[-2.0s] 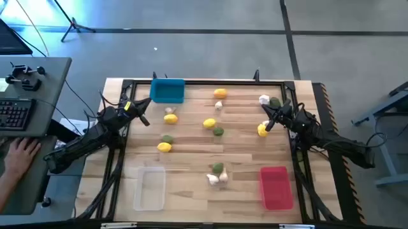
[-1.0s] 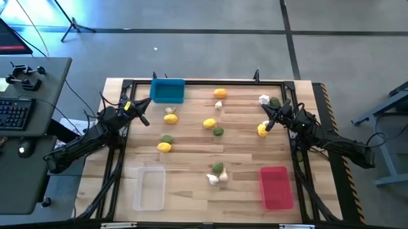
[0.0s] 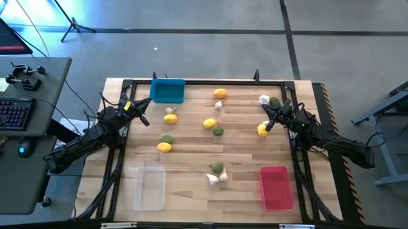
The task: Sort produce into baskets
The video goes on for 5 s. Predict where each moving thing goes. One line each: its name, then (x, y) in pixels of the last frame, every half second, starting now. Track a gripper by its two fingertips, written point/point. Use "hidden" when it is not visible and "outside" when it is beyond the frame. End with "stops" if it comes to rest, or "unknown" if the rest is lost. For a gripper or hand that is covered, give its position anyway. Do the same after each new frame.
yellow lemon: (171, 118) (171, 118) (171, 118) (171, 118) (171, 118) (171, 118) (171, 118) (171, 118) (172, 120) (181, 121) (210, 115)
robot's left gripper: (151, 99)/(151, 99) (148, 95)/(148, 95) (135, 88)/(135, 88) (154, 100)/(154, 100) (174, 106)/(174, 106) (180, 116)/(180, 116) (174, 113)/(175, 116) (171, 111)/(172, 120) (170, 116)/(171, 124) (183, 124)/(183, 129) (214, 116)/(213, 119)

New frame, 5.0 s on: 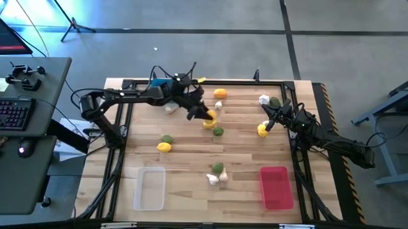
yellow lemon: (210, 115) (231, 127) (258, 150) (266, 163) (252, 167) (265, 167) (267, 167) (267, 167) (267, 170) (269, 172) (271, 176)
robot's left gripper: (214, 116)/(213, 119) (236, 125)/(236, 129) (263, 153)/(263, 159) (271, 163)/(272, 169) (254, 165)/(254, 172) (271, 164)/(271, 170) (271, 166)/(271, 172) (271, 165)/(271, 173) (272, 167)/(271, 176) (273, 169)/(271, 179) (275, 164)/(273, 175)

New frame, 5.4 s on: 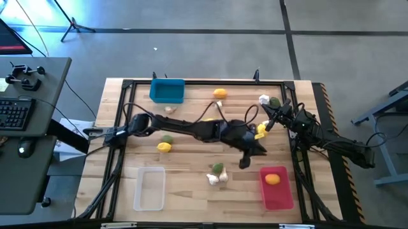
yellow lemon: (263, 130) (263, 130) (263, 130) (263, 130) (263, 130) (263, 130) (262, 130) (262, 130) (258, 146) (273, 175) (279, 187)
robot's left gripper: (266, 153)/(266, 155) (257, 141)/(257, 141) (248, 139)/(248, 139) (229, 136)/(229, 136) (205, 124)/(205, 124) (200, 119)/(200, 119) (199, 117)/(199, 117) (199, 117)/(199, 117) (199, 120)/(199, 120) stops
robot's right gripper: (262, 105)/(262, 105) (262, 105)/(262, 105) (259, 108)/(259, 108) (258, 111)/(258, 111) (258, 120)/(265, 116) (262, 130)/(272, 126) (257, 133)/(267, 129) (256, 133)/(262, 131) (252, 149)/(257, 147) (274, 181)/(281, 180) (274, 187)/(280, 186)

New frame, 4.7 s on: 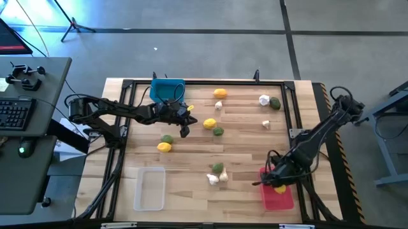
yellow lemon: (279, 187) (279, 188) (271, 195) stops
yellow lemon: (164, 147) (164, 147) (164, 147) (164, 147) (164, 147) (164, 147) (165, 147) (167, 146) (172, 139) (177, 132) (190, 121)
robot's left gripper: (198, 121)/(198, 121) (198, 121)/(198, 121) (197, 122)/(197, 122) (177, 132)/(177, 132) (155, 146)/(155, 148) (160, 143)/(160, 152) (162, 143)/(163, 152) (162, 147)/(162, 153) (163, 147)/(164, 151) (176, 134)/(177, 137) (187, 120)/(188, 122)
robot's right gripper: (274, 187)/(281, 186) (273, 187)/(281, 186) (273, 190)/(282, 187) (265, 160)/(266, 160) (254, 142)/(254, 141) (253, 138)/(253, 138) (253, 138)/(253, 138) (253, 137)/(253, 137) (253, 137)/(253, 137) (246, 132)/(246, 132) (232, 119)/(232, 119)

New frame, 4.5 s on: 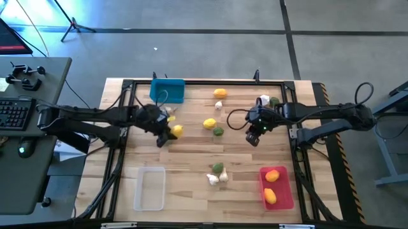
yellow lemon: (177, 132) (190, 121) (203, 110) (215, 100) (219, 100) (222, 99) (225, 96) (231, 98) (246, 116) (260, 133) (279, 156)
robot's left gripper: (176, 134)/(177, 137) (187, 120)/(188, 122) (199, 109)/(199, 111) (220, 105)/(219, 107) (223, 107)/(222, 109) (227, 102)/(226, 104) (231, 102)/(230, 104) (231, 103)/(230, 105) (230, 103)/(229, 109) (230, 97)/(229, 103) (228, 94)/(227, 100)
robot's right gripper: (246, 132)/(246, 132) (232, 119)/(232, 119) (223, 106)/(224, 105) (221, 102)/(223, 97) (222, 97)/(224, 90) (221, 97)/(222, 90) (222, 94)/(223, 89) (222, 93)/(223, 90) (239, 88)/(239, 85) (252, 127)/(254, 125) (275, 161)/(278, 159)

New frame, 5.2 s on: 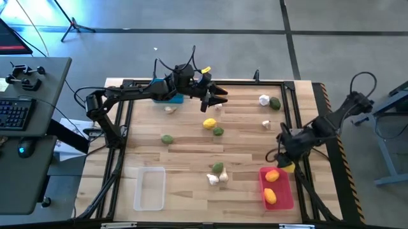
yellow lemon: (272, 176) (272, 176) (272, 176) (272, 176) (272, 176) (276, 177) (279, 179) hidden hidden (280, 178) (282, 176)
yellow lemon: (270, 196) (270, 196) (270, 196) (270, 196) (270, 196) (272, 195) (273, 193) (268, 188) (265, 183) (265, 182) (265, 176)
yellow lemon: (288, 167) (293, 179) (295, 183) (295, 182) (293, 180) (292, 182) (293, 186) hidden hidden hidden hidden
red plastic basket: (276, 188) (276, 188) (276, 188) (276, 188) (276, 188) (274, 186) (272, 184) (271, 178) (270, 174) stops
robot's left gripper: (227, 94)/(227, 100) (227, 94)/(227, 100) (227, 94)/(227, 100) (226, 90)/(227, 96) (226, 94)/(226, 99) (224, 106)/(224, 107) stops
robot's right gripper: (280, 167)/(284, 165) (284, 179)/(288, 176) (287, 182)/(290, 179) (286, 182)/(290, 179) (283, 178)/(287, 175) (283, 182)/(287, 178) (286, 185)/(289, 181) (285, 188)/(289, 184) (274, 175)/(278, 171) (270, 163)/(272, 157) (274, 163)/(274, 158)

